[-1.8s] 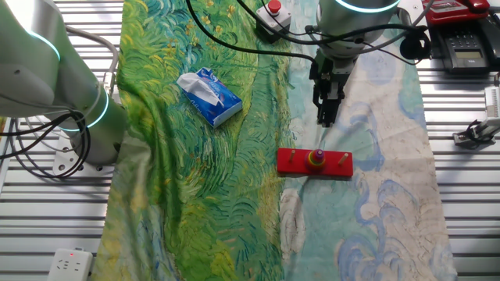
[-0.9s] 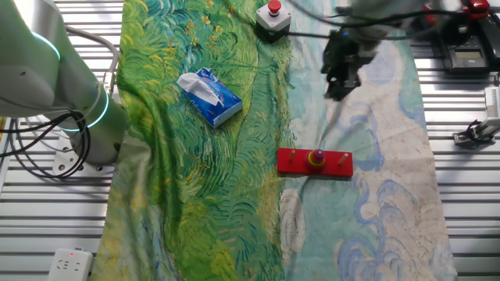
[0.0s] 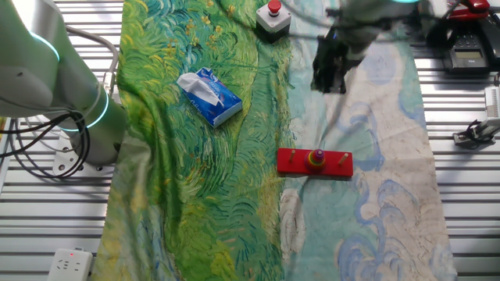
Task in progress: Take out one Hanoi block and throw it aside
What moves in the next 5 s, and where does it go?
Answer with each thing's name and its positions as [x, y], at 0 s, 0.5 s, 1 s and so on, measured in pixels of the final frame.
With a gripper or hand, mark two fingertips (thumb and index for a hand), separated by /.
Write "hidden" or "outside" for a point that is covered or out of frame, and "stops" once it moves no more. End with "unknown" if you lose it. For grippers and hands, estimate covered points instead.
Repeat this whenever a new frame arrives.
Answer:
black robot hand: [316, 82]/[314, 89] [321, 95]/[319, 101] [323, 105]/[322, 111] [326, 107]/[325, 113] [336, 85]/[334, 91] [344, 48]/[341, 54] [334, 44]/[332, 52] [327, 67]/[326, 74] [321, 90]/[321, 97] [317, 104]/[318, 110] [316, 105]/[317, 111]
gripper: [315, 87]/[315, 87] [320, 102]/[320, 102] [324, 114]/[324, 114] [325, 113]/[325, 113] [334, 92]/[334, 92] [342, 53]/[342, 53] [331, 53]/[331, 53] [327, 75]/[327, 75] [319, 98]/[319, 98] [316, 107]/[316, 107] [316, 106]/[316, 106]

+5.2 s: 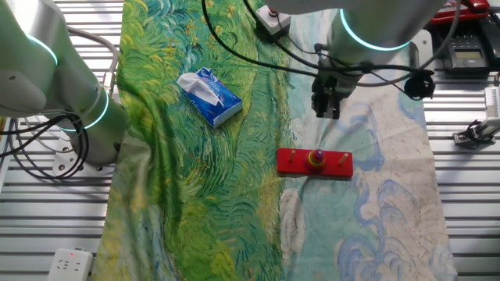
black robot hand: [315, 105]/[317, 112] [315, 107]/[316, 114] [314, 128]/[316, 136] [314, 151]/[316, 158] [320, 151]/[322, 159] stops
gripper: [316, 106]/[316, 106] [317, 107]/[317, 107] [316, 127]/[316, 127] [315, 145]/[315, 145] [320, 150]/[320, 150] [322, 152]/[322, 152] [322, 152]/[322, 152] [322, 148]/[322, 155] stops

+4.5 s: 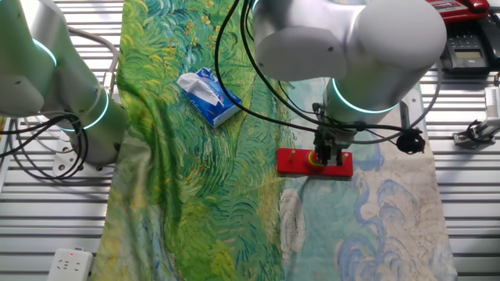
small purple Hanoi ring: hidden hidden hidden hidden hidden [322, 142] [325, 134] [327, 125] [324, 122] [309, 109] [309, 109]
black robot hand: [319, 151]/[321, 158] [318, 151]/[321, 158] [318, 151]/[320, 158] [318, 149]/[321, 155] [319, 146]/[322, 152] [321, 140]/[324, 146] [324, 131]/[326, 137] [326, 122]/[329, 128] [327, 116]/[331, 125] [330, 118]/[331, 133] [326, 113]/[326, 125]
gripper: [321, 149]/[321, 157] [321, 149]/[321, 157] [320, 150]/[321, 158] [321, 150]/[321, 157] [322, 145]/[322, 152] [323, 133]/[323, 140] [328, 117]/[328, 123] [330, 113]/[329, 119] [329, 112]/[329, 120] [330, 103]/[330, 127] [328, 96]/[327, 123]

